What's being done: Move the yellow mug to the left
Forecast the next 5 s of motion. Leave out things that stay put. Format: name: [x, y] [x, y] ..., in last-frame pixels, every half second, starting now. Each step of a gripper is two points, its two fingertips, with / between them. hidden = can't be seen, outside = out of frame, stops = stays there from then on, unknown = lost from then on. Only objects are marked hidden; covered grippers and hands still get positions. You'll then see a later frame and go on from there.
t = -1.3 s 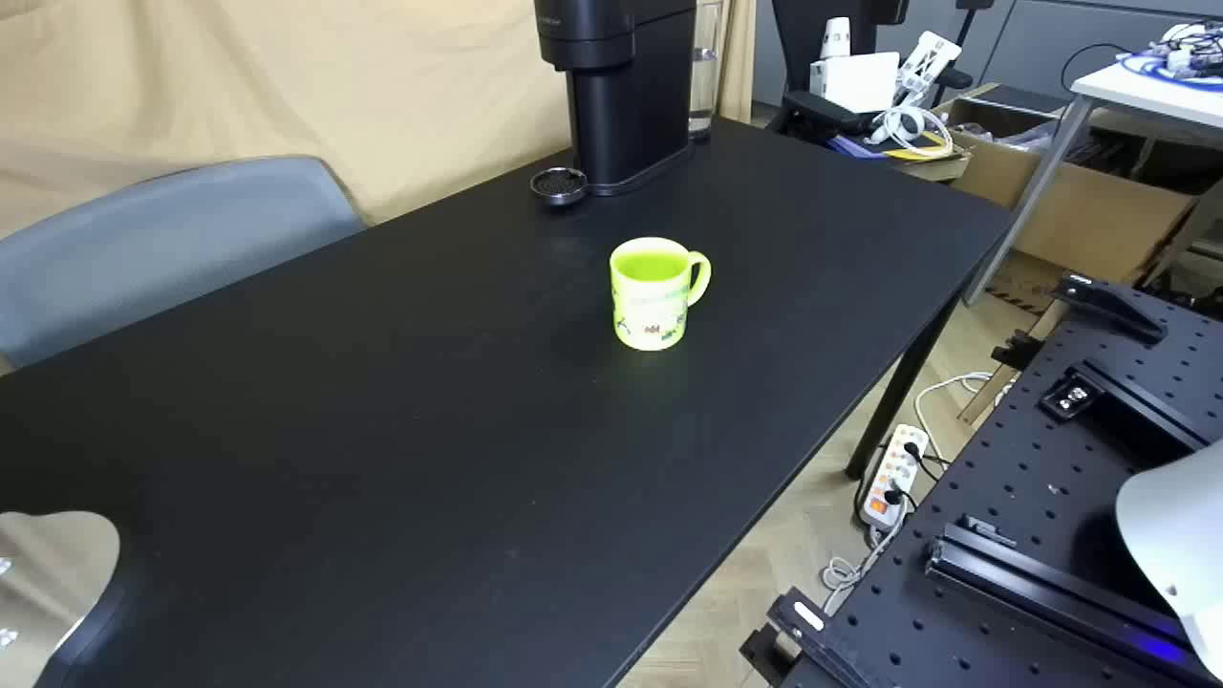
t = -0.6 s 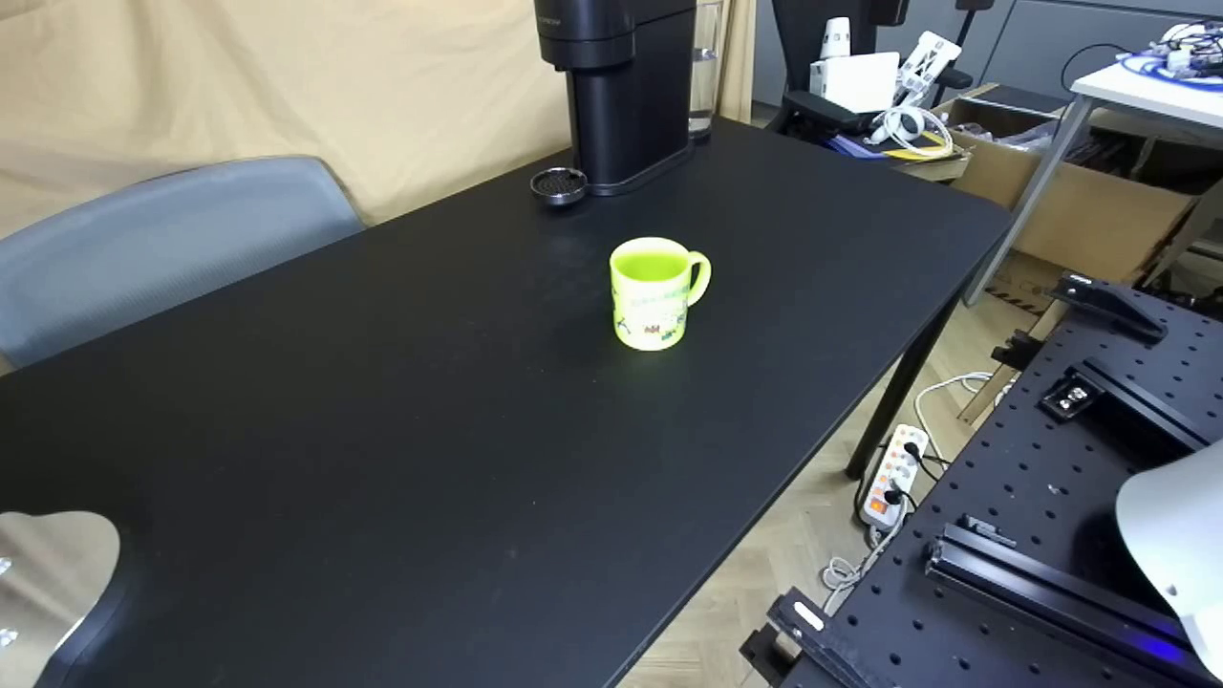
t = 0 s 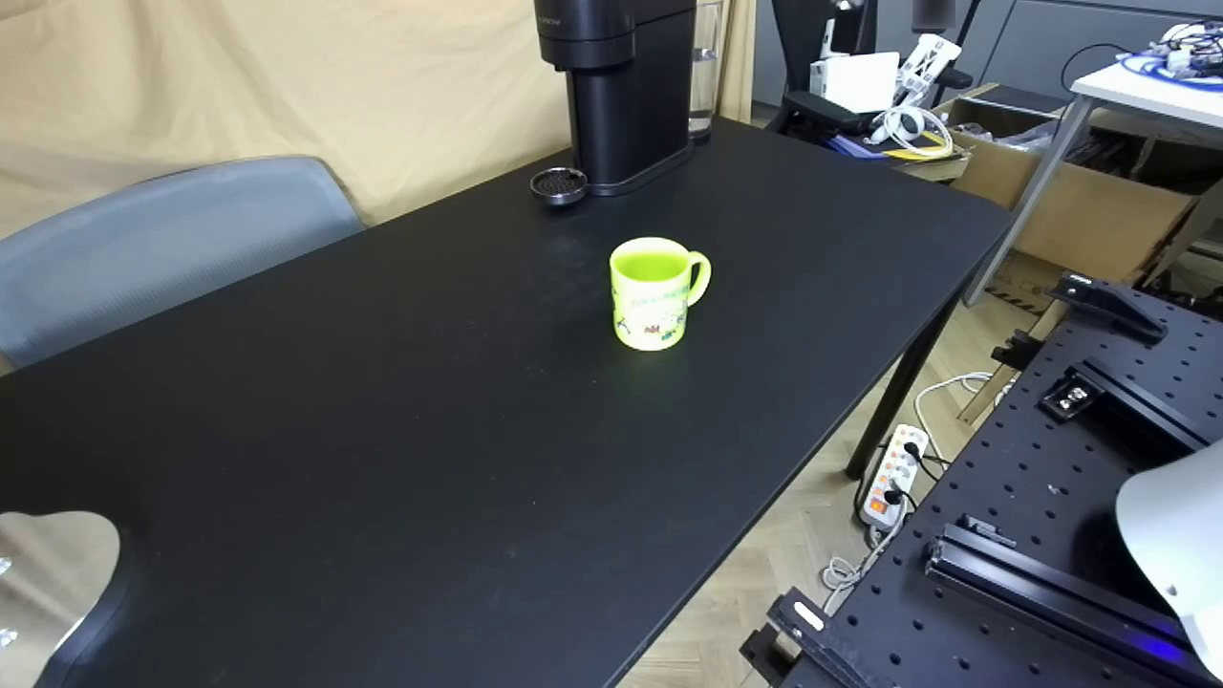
yellow-green mug: [652, 292] [652, 292] [652, 292] [652, 292] [652, 292] [654, 291] [652, 287] [601, 278] [561, 282] [551, 320] [547, 339]
black robot gripper: [852, 54]/[933, 29] [748, 135]/[821, 104] [643, 217]/[709, 179] [576, 278]/[636, 237] [588, 295]/[641, 260] [618, 300]/[644, 282] [622, 297]/[631, 289] [570, 287]/[579, 279] [528, 290]/[538, 282] [517, 329]/[527, 322] [504, 351]/[528, 333]

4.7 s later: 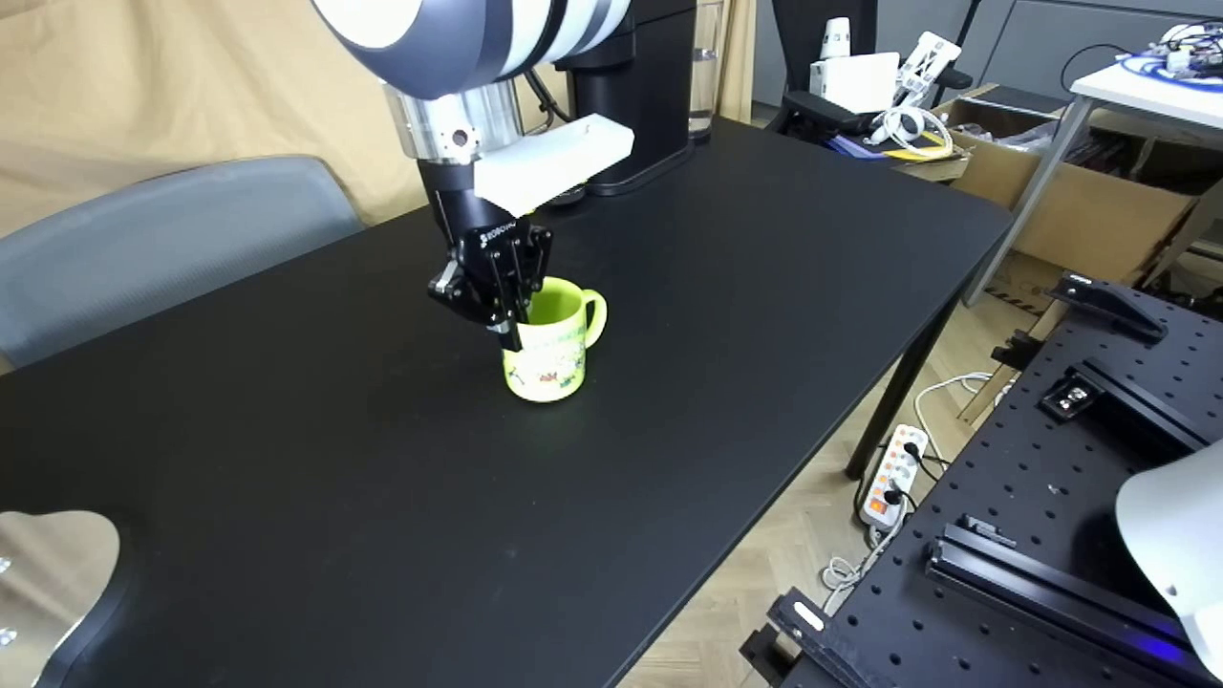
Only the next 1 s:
black robot gripper: [512, 348]/[522, 340] [499, 351]/[535, 323] [501, 312]/[568, 262]

